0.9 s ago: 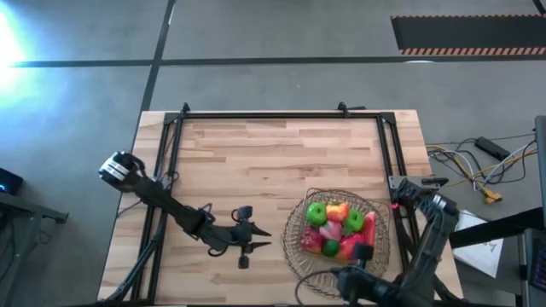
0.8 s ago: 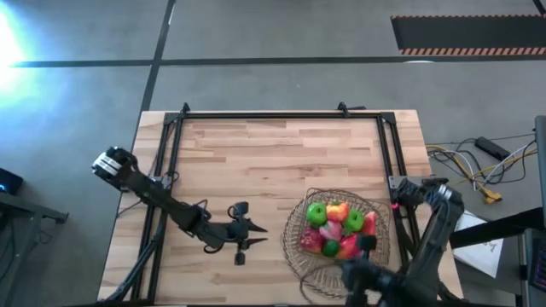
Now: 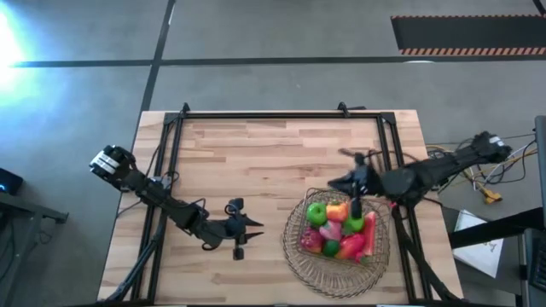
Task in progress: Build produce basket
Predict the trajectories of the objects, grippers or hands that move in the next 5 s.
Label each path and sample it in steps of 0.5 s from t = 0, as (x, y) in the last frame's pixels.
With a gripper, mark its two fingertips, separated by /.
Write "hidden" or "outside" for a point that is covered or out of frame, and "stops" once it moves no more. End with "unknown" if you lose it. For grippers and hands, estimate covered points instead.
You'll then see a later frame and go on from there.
robot's left gripper: (264, 226)/(264, 231) (261, 221)/(262, 226) (261, 207)/(262, 212) (242, 178)/(243, 179) (227, 176)/(227, 176) (220, 182)/(220, 182) (218, 183)/(218, 183) (219, 182)/(219, 182) stops
robot's right gripper: (327, 186)/(327, 186) (349, 176)/(349, 176) (347, 175)/(347, 175) (346, 174)/(346, 174) (345, 179)/(345, 179) (345, 180)/(345, 180) (344, 179)/(344, 179) (344, 185)/(344, 185) stops

